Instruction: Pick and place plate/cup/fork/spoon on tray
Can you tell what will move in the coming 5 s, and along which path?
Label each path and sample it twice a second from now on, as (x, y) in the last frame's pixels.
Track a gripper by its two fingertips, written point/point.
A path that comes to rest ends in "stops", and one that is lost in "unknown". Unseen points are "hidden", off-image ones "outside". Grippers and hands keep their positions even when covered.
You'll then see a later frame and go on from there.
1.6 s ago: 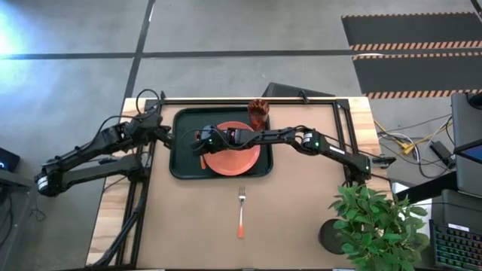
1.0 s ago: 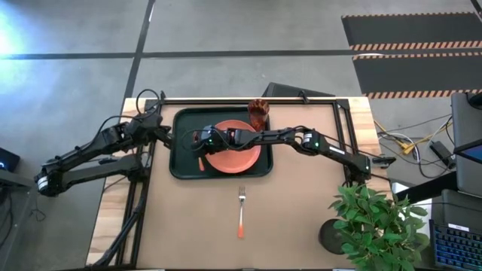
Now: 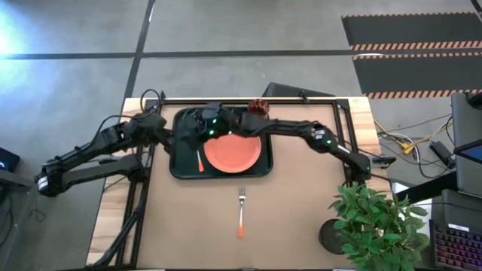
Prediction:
robot's left gripper: (176, 133)/(176, 133) (185, 156)/(185, 156) (200, 175)/(200, 175) (229, 192)/(229, 192) (229, 202)/(230, 202) (242, 211)/(246, 212) (242, 215)/(242, 215) (237, 212)/(239, 212) (240, 205)/(244, 206) (245, 213)/(250, 214) (243, 212)/(243, 212)
robot's right gripper: (183, 136)/(184, 135) (215, 104)/(217, 102) (230, 100)/(231, 98) (255, 104)/(255, 101) (308, 84)/(307, 81) (311, 93)/(311, 89) (310, 96)/(310, 92) (306, 97)/(306, 93) (303, 100)/(303, 95) (303, 100)/(303, 96) (308, 103)/(307, 99)

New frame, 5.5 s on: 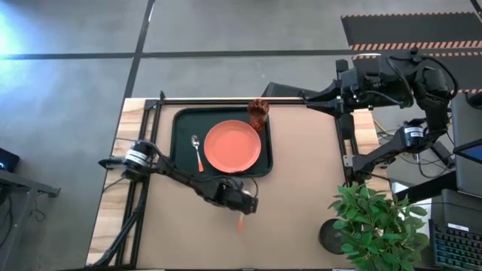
orange-handled fork: (244, 206) (198, 173) (193, 164) (189, 155) (187, 149) stops
robot's left gripper: (245, 204)/(245, 204) (197, 167)/(197, 167) (185, 147)/(185, 147) (184, 149)/(184, 149) (188, 145)/(188, 145) (188, 146)/(188, 146) (189, 148)/(189, 148) (188, 150)/(189, 150) (186, 147)/(189, 147) (181, 147)/(184, 146) (187, 140)/(187, 140)
robot's right gripper: (312, 103)/(312, 99) (311, 103)/(310, 99) (292, 106)/(292, 102) (276, 112)/(276, 109) (268, 115)/(269, 111) (268, 113)/(269, 110) (268, 113)/(269, 110) (269, 115)/(270, 112) stops

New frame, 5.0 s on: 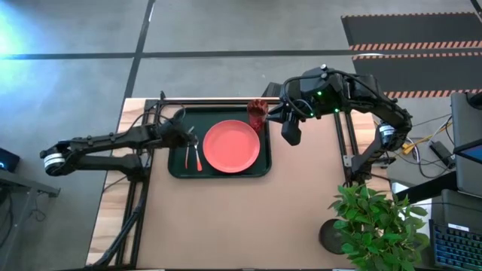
robot's left gripper: (187, 140)/(187, 140) (188, 145)/(188, 145) (188, 149)/(188, 149) (182, 147)/(182, 147) (192, 148)/(192, 148) (203, 157)/(203, 157) (196, 159)/(196, 159) (197, 154)/(197, 154) (200, 141)/(200, 141) (197, 140)/(197, 140) (194, 141)/(194, 141)

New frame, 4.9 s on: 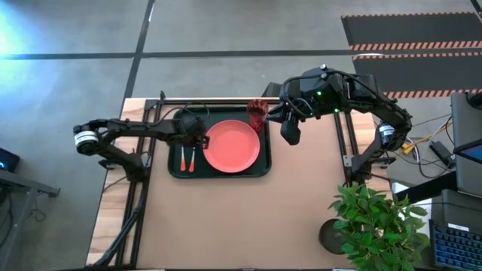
robot's left gripper: (195, 141)/(195, 141) (192, 143)/(192, 143) (196, 138)/(196, 138) (200, 134)/(200, 134) (201, 137)/(201, 137) (200, 140)/(200, 140) (196, 141)/(196, 141) (210, 131)/(210, 131) (216, 135)/(216, 135) (220, 145)/(220, 145) (215, 149)/(215, 149)

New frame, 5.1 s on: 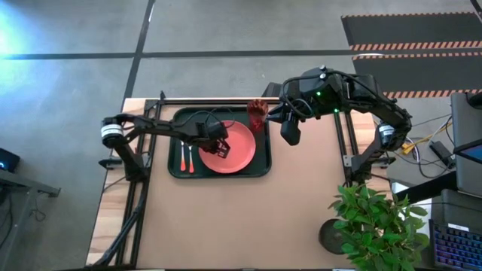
dark green tray: (220, 142) (220, 142) (220, 142) (220, 142) (220, 142) (220, 142) (220, 142) (223, 145) (234, 154) (241, 159) (241, 159)
salmon pink plate: (227, 147) (226, 147) (224, 147) (224, 147) (224, 147) (224, 147) (224, 147) (226, 150) (237, 159) (245, 164) (246, 164)
translucent red cup: (258, 114) (258, 114) (258, 114) (258, 114) (258, 114) (258, 114) (258, 114) (262, 119) (275, 128) (283, 133) (283, 133)
orange-handled spoon: (191, 154) (191, 154) (191, 154) (191, 154) (191, 154) (191, 154) (191, 154) (193, 155) (203, 163) (210, 168) (211, 169)
orange-handled fork: (183, 151) (183, 151) (183, 151) (183, 151) (183, 151) (183, 151) (183, 151) (185, 152) (196, 158) (203, 163) (203, 163)
robot's left gripper: (215, 149)/(215, 149) (215, 144)/(215, 144) (214, 136)/(214, 136) (206, 136)/(206, 136) (205, 138)/(205, 138) (205, 138)/(205, 138) (205, 138)/(205, 138) (205, 138)/(205, 138) (205, 138)/(205, 138) (205, 137)/(205, 137) (196, 113)/(196, 113)
robot's right gripper: (271, 117)/(271, 113) (271, 117)/(271, 114) (276, 130)/(276, 129) (265, 174)/(265, 174) (255, 185)/(255, 185) (258, 168)/(258, 168) (262, 165)/(262, 165) (263, 171)/(263, 171) (275, 187)/(275, 187) (286, 193)/(286, 193) (280, 184)/(280, 184)

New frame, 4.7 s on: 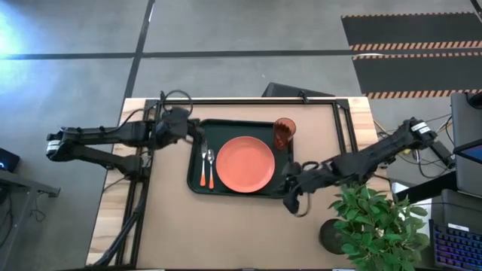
dark green tray: (241, 159) (241, 159) (242, 159) (246, 162) (250, 166) stops
salmon pink plate: (246, 164) (246, 164) (246, 165) (250, 168) (254, 172) stops
translucent red cup: (283, 133) (283, 133) (284, 133) (286, 134) (289, 136) (289, 136) (289, 136) (289, 138) stops
orange-handled spoon: (211, 169) (211, 169) (212, 170) (216, 175) (219, 180) stops
orange-handled fork: (203, 163) (203, 163) (204, 164) (207, 170) (211, 175) stops
robot's left gripper: (198, 120)/(198, 120) (197, 110)/(197, 110) (208, 114)/(208, 114) (209, 124)/(209, 124) (211, 127)/(211, 127) (211, 127)/(211, 127) (211, 127)/(211, 127) (211, 127)/(211, 127) (211, 127)/(211, 127) (205, 116)/(205, 116) (183, 100)/(183, 100)
robot's right gripper: (275, 193)/(275, 193) (292, 191)/(292, 191) (281, 201)/(281, 201) (278, 203)/(278, 203) (276, 193)/(276, 193) (288, 209)/(288, 209) (286, 201)/(286, 201) (284, 200)/(284, 200) (276, 206)/(276, 206) (278, 198)/(278, 198) (278, 162)/(278, 162)

